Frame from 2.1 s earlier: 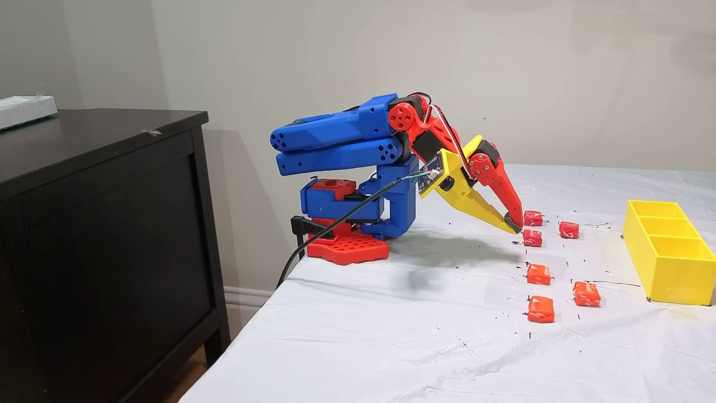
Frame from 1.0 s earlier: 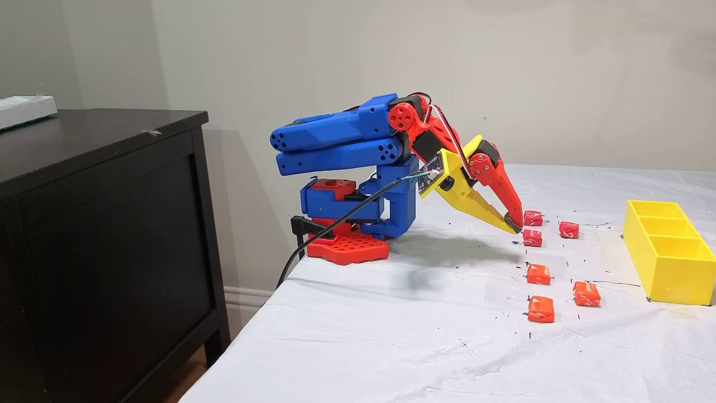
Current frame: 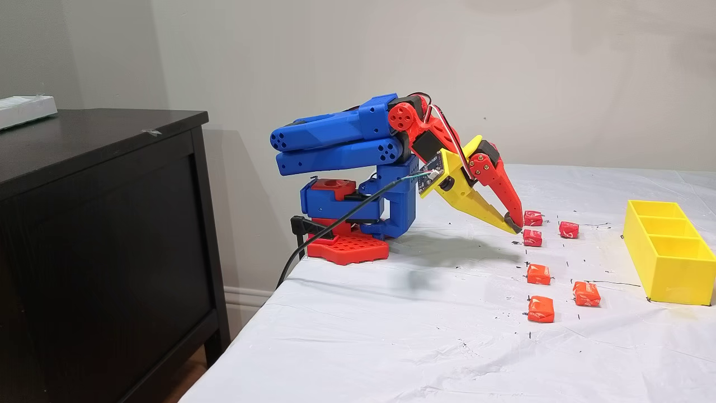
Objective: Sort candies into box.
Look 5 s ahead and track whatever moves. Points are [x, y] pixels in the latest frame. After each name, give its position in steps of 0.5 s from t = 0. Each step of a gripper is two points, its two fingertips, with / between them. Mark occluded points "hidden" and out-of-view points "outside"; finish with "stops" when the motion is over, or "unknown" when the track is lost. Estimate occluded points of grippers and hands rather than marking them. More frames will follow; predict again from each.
yellow and red gripper: [516, 233]/[520, 231] [508, 238]/[513, 235] [503, 220]/[509, 218] [502, 188]/[508, 186] [513, 173]/[520, 172] [515, 184]/[534, 182] [514, 199]/[547, 196] [512, 215]/[559, 210] [516, 217]/[568, 208] [516, 221]/[563, 216] [517, 222]/[547, 221]

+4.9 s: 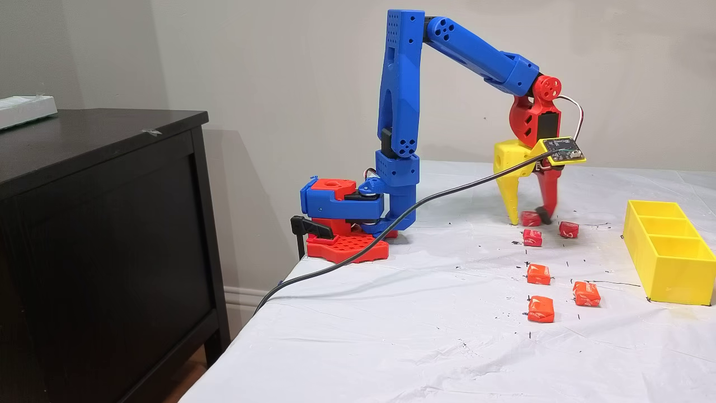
red wrapped candy: [531, 218] [536, 210] [618, 154] [649, 170] [651, 187] hidden hidden hidden hidden hidden hidden
yellow and red gripper: [515, 224]/[548, 223] [525, 216]/[544, 215] [609, 166]/[630, 156] [641, 180]/[664, 170] [643, 195]/[666, 188] [639, 202]/[676, 190] [617, 201]/[662, 187] [571, 198]/[605, 193] [552, 209]/[596, 206] [554, 222]/[605, 217] [554, 231]/[602, 227]

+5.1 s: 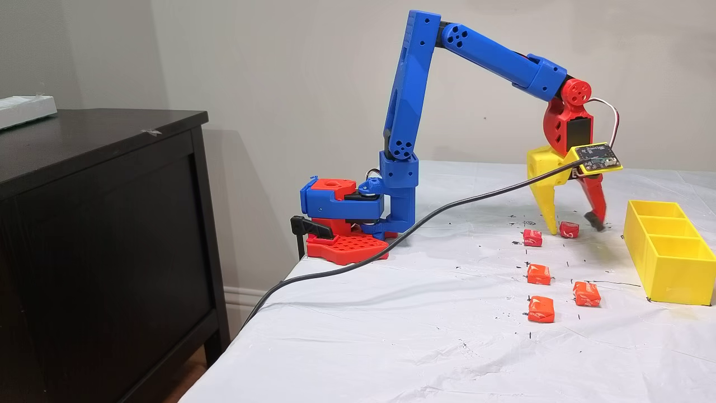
red wrapped candy: [568, 229] [599, 217] [629, 204] [660, 191] [653, 207] [656, 201] hidden hidden hidden hidden hidden
yellow and red gripper: [554, 233]/[601, 229] [586, 221]/[627, 218] [618, 209]/[652, 206] [650, 197]/[678, 194] [642, 212]/[670, 210] [645, 207]/[675, 206] [651, 201]/[695, 198] [648, 201]/[705, 196] [619, 186]/[630, 186] [569, 194]/[582, 194] [530, 217]/[561, 219]

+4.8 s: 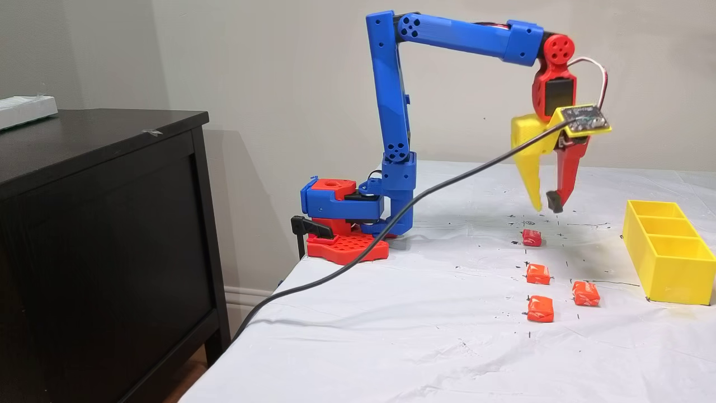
red wrapped candy: [533, 238] [533, 238] [534, 238] [535, 238] [556, 227] [606, 198] [663, 205] [668, 228] hidden hidden hidden
yellow and red gripper: [538, 210]/[557, 213] [518, 226]/[566, 227] [520, 233]/[559, 233] [522, 239]/[552, 239] [544, 233]/[569, 231] [595, 207]/[620, 202] [652, 215]/[680, 207] [656, 236]/[685, 229] [651, 237]/[692, 229] [644, 240]/[675, 237] [587, 234]/[602, 232]

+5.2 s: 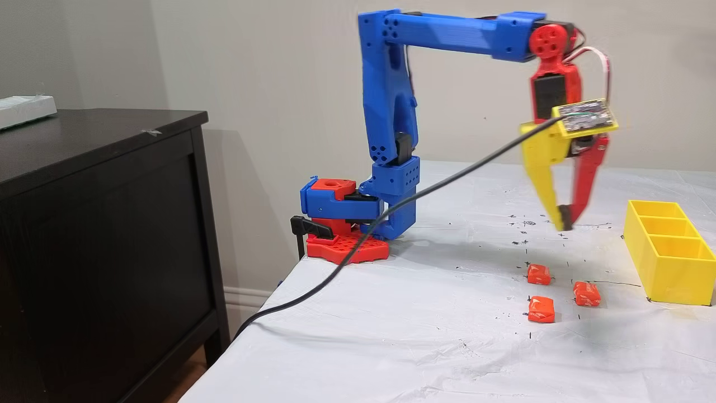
orange wrapped candy: [538, 274] [538, 274] [538, 274] [538, 274] [544, 268] [572, 238] [601, 208] [623, 191] [635, 193] [647, 193] hidden
yellow and red gripper: [559, 231]/[568, 229] [522, 248]/[558, 246] [521, 259]/[574, 256] [520, 270]/[573, 269] [525, 273]/[577, 272] [557, 245]/[598, 240] [589, 217]/[618, 208] [614, 201]/[636, 190] [627, 203]/[649, 192] [640, 202]/[662, 191] [643, 197]/[676, 180]

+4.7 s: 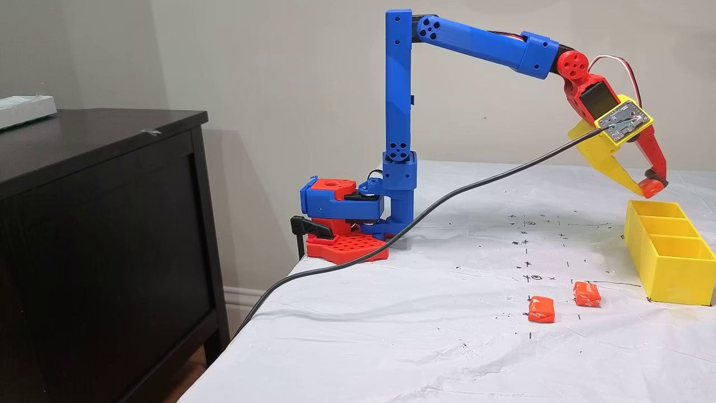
orange wrapped candy: [586, 294] [586, 294] [586, 294] [586, 294] [586, 294] [586, 294] [586, 294] [586, 294] [588, 294] [595, 282] [623, 228]
yellow and red gripper: [643, 196]/[666, 185] [643, 198]/[682, 176] [644, 200]/[678, 184] [633, 204]/[648, 200] [605, 230]/[614, 229] [583, 262]/[591, 262] [573, 274]/[607, 275] [569, 286]/[626, 288] [570, 299]/[617, 302] [581, 289]/[609, 291] [611, 237]/[639, 232]

